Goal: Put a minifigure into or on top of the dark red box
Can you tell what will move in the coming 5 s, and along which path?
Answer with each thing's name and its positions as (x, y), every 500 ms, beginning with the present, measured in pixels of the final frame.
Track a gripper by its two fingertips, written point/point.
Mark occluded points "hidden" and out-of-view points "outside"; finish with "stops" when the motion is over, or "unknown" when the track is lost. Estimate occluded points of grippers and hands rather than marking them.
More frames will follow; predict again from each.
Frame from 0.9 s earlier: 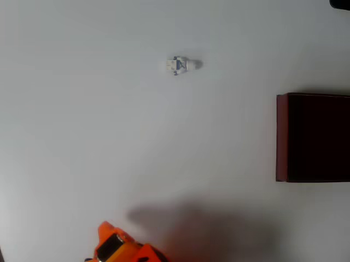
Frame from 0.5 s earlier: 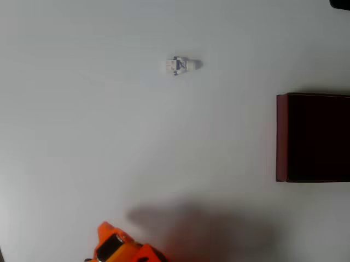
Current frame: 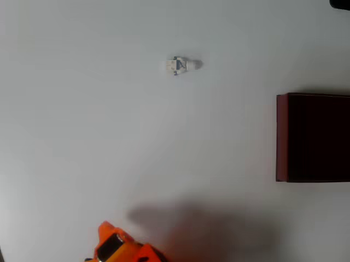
gripper: (106, 226)/(106, 226) (111, 220)/(111, 220) (113, 205)/(113, 205) (122, 157)/(122, 141) (168, 128)/(168, 112) (181, 94)/(182, 76) (170, 75)/(170, 56) (184, 69)/(184, 51) (187, 74)/(186, 57) (179, 75)/(178, 60) (180, 75)/(180, 72)

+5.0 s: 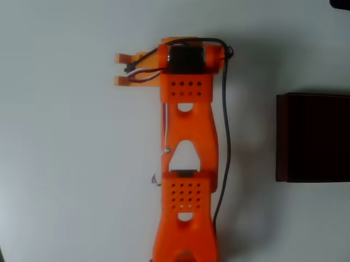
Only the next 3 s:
gripper: (180, 75)/(180, 72) (210, 82)/(211, 79) (295, 154)/(298, 153) (297, 151)/(310, 143) (252, 149)/(255, 146) (142, 196)/(142, 196) (116, 215)/(116, 215)

